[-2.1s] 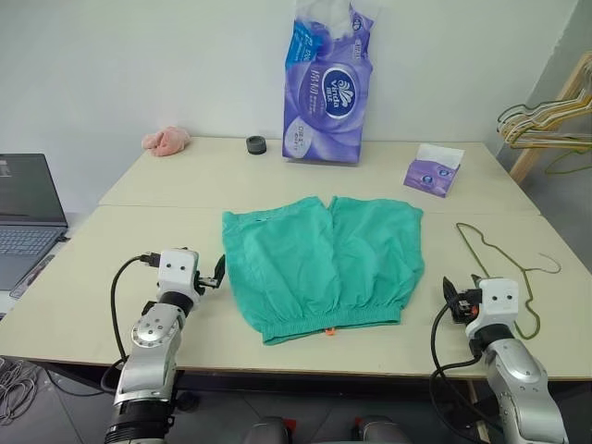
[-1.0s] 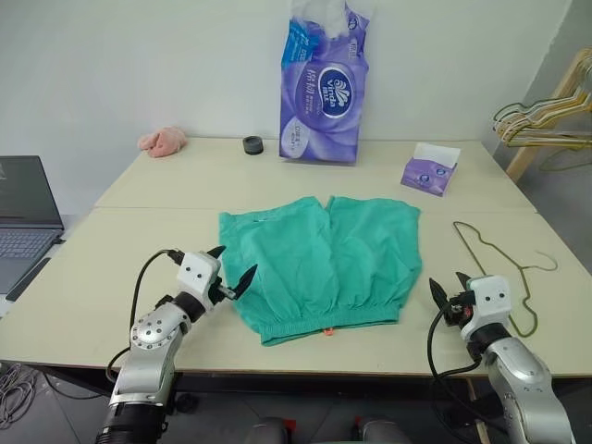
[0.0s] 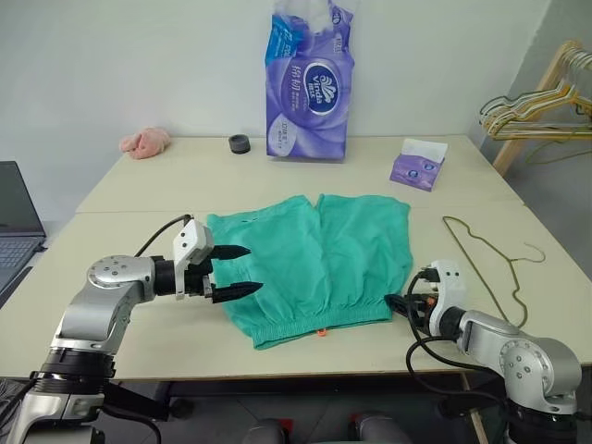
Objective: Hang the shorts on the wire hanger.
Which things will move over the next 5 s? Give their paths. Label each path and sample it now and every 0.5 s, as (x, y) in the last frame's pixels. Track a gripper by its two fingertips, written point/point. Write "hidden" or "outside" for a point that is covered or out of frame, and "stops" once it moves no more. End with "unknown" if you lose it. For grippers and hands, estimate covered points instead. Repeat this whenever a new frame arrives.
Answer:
green shorts: (312, 265) (309, 264) (322, 256) (336, 250) (329, 248) (323, 246) (322, 245) (324, 242) stops
olive green wire hanger: (496, 266) (491, 263) (493, 260) (499, 257) (485, 256) (474, 255) stops
left gripper: (251, 252)/(263, 284) (256, 264)/(264, 301) (254, 271)/(261, 308) (257, 275)/(264, 314) (243, 265)/(249, 302) (232, 260)/(238, 295) (232, 265)/(238, 299) (223, 264)/(230, 297) (226, 264)/(229, 300) (224, 272)/(224, 298) (227, 279)/(227, 286)
right gripper: (385, 298)/(388, 295) (376, 285)/(379, 283) (378, 240)/(381, 238) (382, 206)/(385, 203) (382, 271)/(386, 251) (382, 321)/(386, 287) (382, 313)/(382, 285) (369, 302)/(367, 295) (376, 304)/(375, 297) (380, 302)/(379, 296) (383, 299)/(381, 293)

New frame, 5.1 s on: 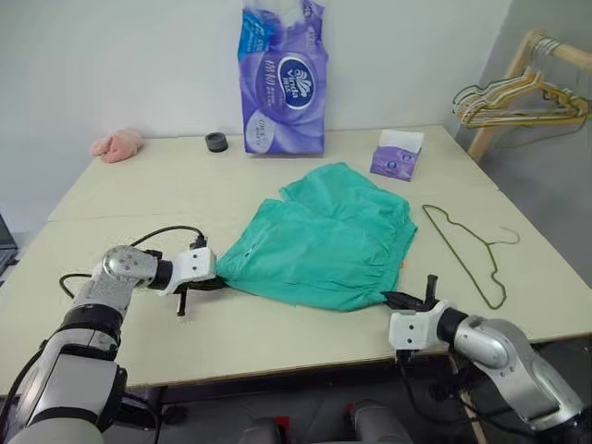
green shorts: (325, 241) (312, 263) (309, 301) (312, 309) (313, 307) (313, 305) (310, 305) (309, 305) (308, 305) (305, 305) (303, 305)
olive green wire hanger: (472, 252) (470, 243) (473, 244) (472, 243) (473, 242) (472, 241) (467, 239) (466, 239) (477, 222) (441, 193) (354, 199)
left gripper: (228, 280)/(228, 284) (217, 368)/(218, 376) (195, 420)/(193, 428) (209, 425)/(203, 436) (256, 345)/(252, 368) (294, 286)/(292, 316) (318, 261)/(315, 293) (333, 256)/(329, 288) (319, 227)/(322, 259) (287, 186)/(298, 219) (275, 200)/(280, 232)
right gripper: (383, 299)/(381, 292) (398, 300)/(395, 294) (412, 352)/(409, 348) (419, 374)/(413, 356) (425, 333)/(426, 298) (446, 302)/(448, 266) (481, 286)/(477, 272) (486, 281)/(485, 274) (495, 267)/(496, 262) (479, 226)/(480, 222) (418, 202)/(417, 198)

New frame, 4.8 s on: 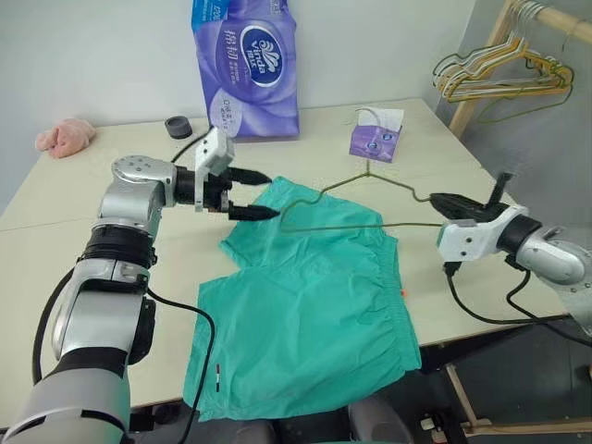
olive green wire hanger: (366, 191) (337, 209) (331, 209) (329, 217) (329, 215) (334, 225) (339, 231) (339, 237) (339, 241) (353, 235) (425, 257)
left gripper: (272, 180)/(280, 213) (280, 228)/(279, 262) (284, 250)/(283, 266) (287, 262)/(289, 266) (285, 249)/(286, 253) (286, 250)/(286, 254) (287, 252)/(287, 257) (287, 253)/(287, 258) (287, 253)/(287, 263) (275, 220)/(279, 244) (267, 197)/(275, 217)
right gripper: (430, 200)/(429, 195) (401, 206)/(400, 202) (394, 207)/(393, 203) (385, 217)/(386, 203) (394, 233)/(400, 207) (394, 256)/(400, 231) (393, 268)/(397, 246) (389, 266)/(391, 259) (390, 266)/(391, 263) (402, 269)/(404, 265) (457, 321)/(459, 317)

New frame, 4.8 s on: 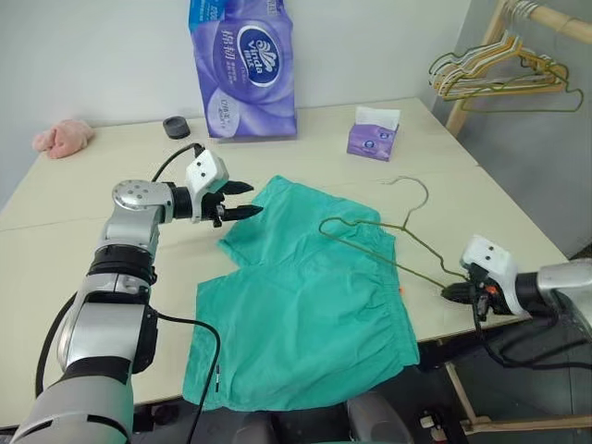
green shorts: (302, 304) (300, 304) (300, 304) (300, 304) (300, 304) (304, 301) (301, 297) (295, 298) (292, 301) stops
olive green wire hanger: (395, 241) (471, 279) (462, 292) (452, 299) (428, 298) (430, 268) (408, 232) (376, 223) (355, 231) (339, 238) (333, 241)
left gripper: (254, 188)/(264, 208) (286, 211)/(291, 231) (297, 220)/(302, 242) (302, 232)/(305, 255) (301, 232)/(304, 254) (298, 224)/(304, 246) (299, 181)/(308, 211) (302, 176)/(304, 215) (305, 206)/(300, 238) (299, 235)/(299, 248) (300, 248)/(302, 253)
right gripper: (440, 294)/(442, 290) (481, 361)/(484, 357) (466, 376)/(469, 373) (455, 383)/(458, 379) (446, 383)/(449, 379) (435, 343)/(437, 340) (418, 304)/(421, 300) (408, 287)/(410, 283) (401, 281)/(403, 276) (395, 275)/(397, 271) (392, 269)/(394, 261)

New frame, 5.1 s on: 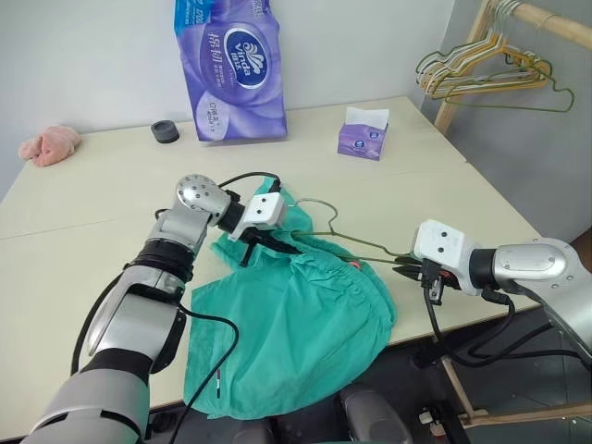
green shorts: (289, 304) (283, 304) (281, 304) (285, 300) (322, 290) (327, 292) (324, 288) (329, 282) (341, 280) (349, 283) (355, 287)
olive green wire hanger: (333, 241) (324, 234) (318, 226) (315, 222) (319, 215) (315, 228) (312, 232) (318, 232) (324, 230) (327, 237) (330, 247)
left gripper: (301, 249)/(302, 253) (289, 246)/(291, 249) (283, 240)/(285, 245) (282, 237)/(283, 241) (283, 233)/(285, 238) (277, 243)/(278, 248) (275, 245)/(277, 249) (281, 247)/(283, 250) (291, 244)/(292, 248) (299, 254)/(300, 258) (306, 268)/(307, 272)
right gripper: (391, 268)/(394, 259) (397, 304)/(410, 284) (376, 317)/(394, 298) (374, 302)/(384, 295) (418, 263)/(422, 261) (423, 256)/(426, 253) (394, 233)/(399, 227) (361, 234)/(364, 228) (356, 257)/(370, 223) (366, 262)/(380, 222) (377, 263)/(389, 222)

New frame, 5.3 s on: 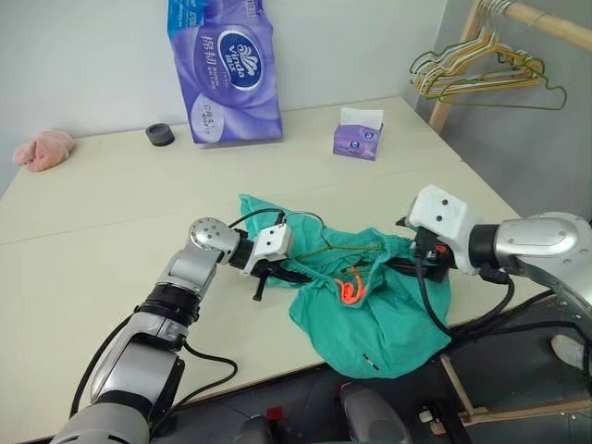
green shorts: (358, 290) (356, 291) (356, 289) (359, 286) (362, 280) (361, 279) (377, 271) (427, 258) (489, 238) (526, 221) (529, 226)
olive green wire hanger: (331, 253) (329, 248) (329, 242) (337, 229) (352, 211) (354, 218) (395, 204) (484, 177) (544, 165) hidden hidden
left gripper: (310, 276)/(311, 280) (305, 267)/(308, 275) (303, 257)/(309, 269) (293, 232)/(301, 254) (288, 201)/(297, 231) (289, 189)/(299, 221) (285, 173)/(295, 206) (322, 171)/(330, 209) (385, 167)/(394, 213) (433, 142)/(450, 193) (451, 128)/(474, 180)
right gripper: (384, 264)/(395, 223) (396, 270)/(405, 236) (392, 270)/(401, 242) (392, 264)/(402, 245) (398, 256)/(409, 245) (404, 264)/(412, 255) (427, 259)/(435, 254) (486, 246)/(492, 243) (551, 225)/(556, 222) (580, 202)/(584, 198) (576, 203)/(581, 199)

